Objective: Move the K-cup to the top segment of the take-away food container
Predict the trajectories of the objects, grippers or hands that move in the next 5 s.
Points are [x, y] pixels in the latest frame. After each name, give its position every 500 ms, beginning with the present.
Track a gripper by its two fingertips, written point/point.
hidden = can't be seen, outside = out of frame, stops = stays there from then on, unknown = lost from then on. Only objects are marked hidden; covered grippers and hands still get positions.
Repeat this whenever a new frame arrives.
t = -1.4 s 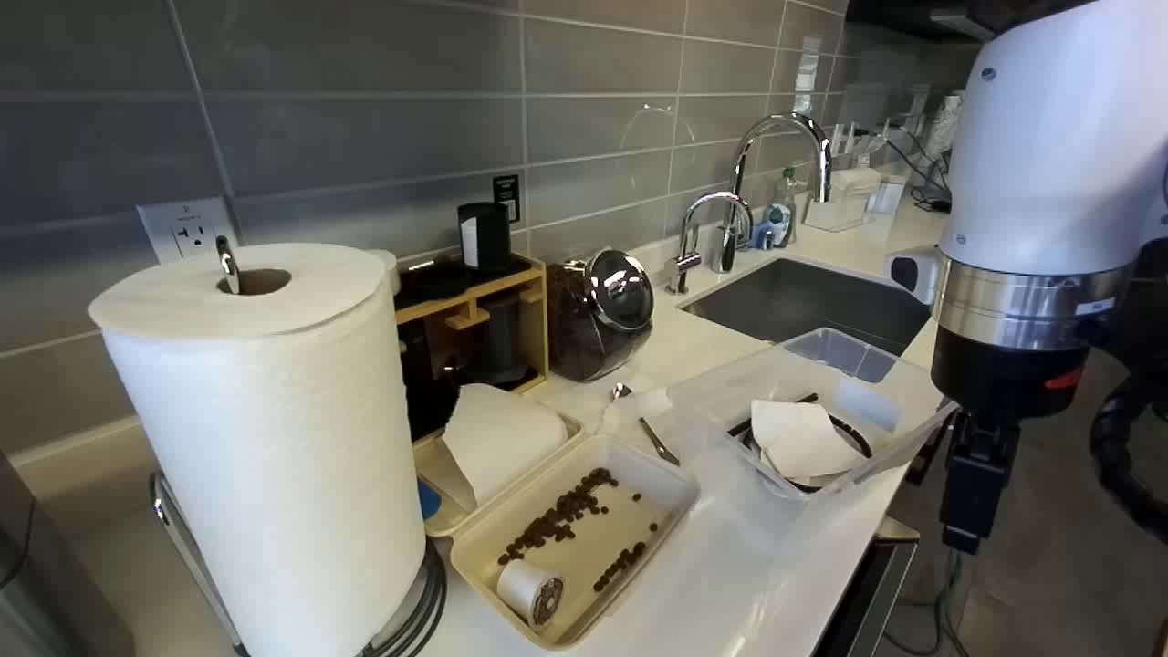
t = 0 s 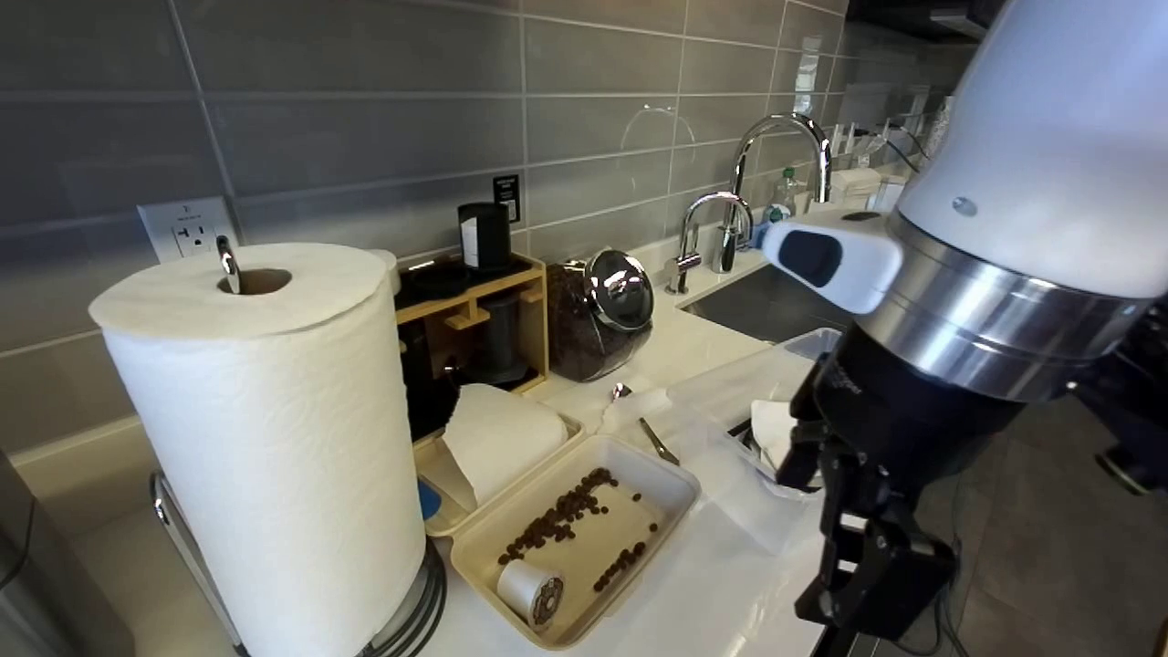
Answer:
gripper: [790, 482]/[814, 602] [658, 460]/[690, 558] [655, 456]/[688, 556] [598, 506]/[650, 610] [529, 519]/[591, 611] [500, 498]/[569, 573] [504, 488]/[573, 560] [511, 495]/[579, 565] [526, 539]/[568, 581] [539, 565]/[568, 593] [554, 580]/[555, 581]

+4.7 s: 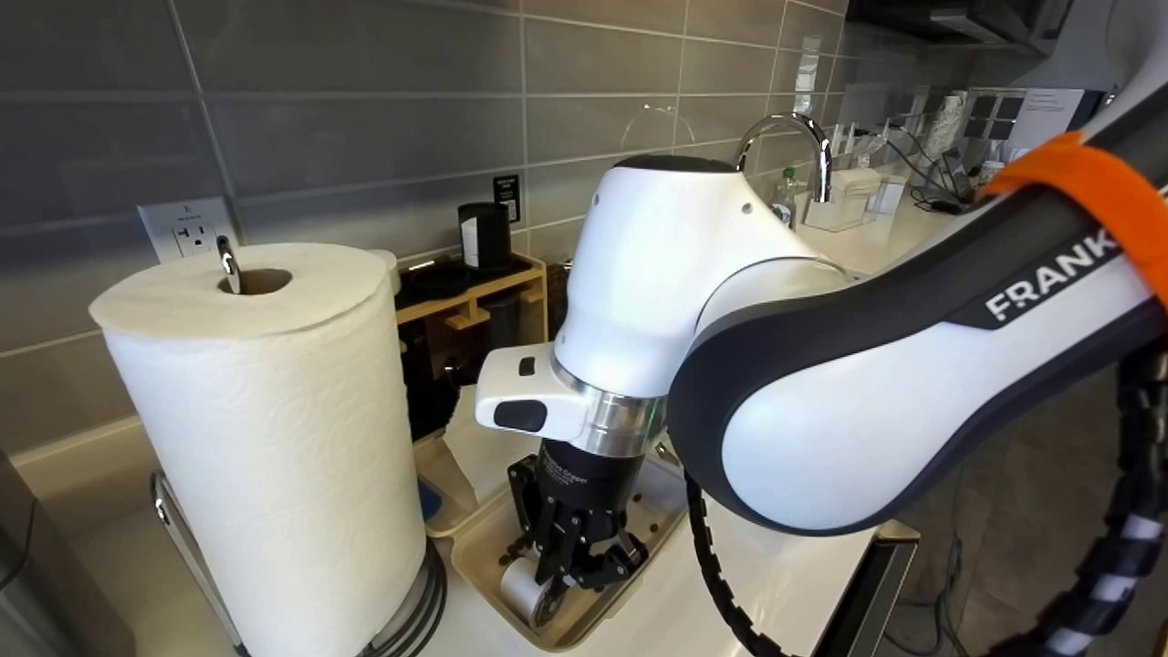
white K-cup coffee pod: [531, 591] [534, 594] [518, 582] [467, 493] [445, 458] [454, 456] [471, 448] [489, 439] [499, 435] [479, 438] [476, 438]
gripper: [547, 575]/[560, 588] [555, 580]/[556, 582] [540, 569]/[540, 570] [490, 485]/[491, 486] [469, 452]/[470, 453] [473, 455]/[474, 456] [486, 425]/[487, 426] [506, 417]/[506, 418] [509, 437]/[509, 438] [498, 423]/[500, 457] [536, 385]/[546, 452]

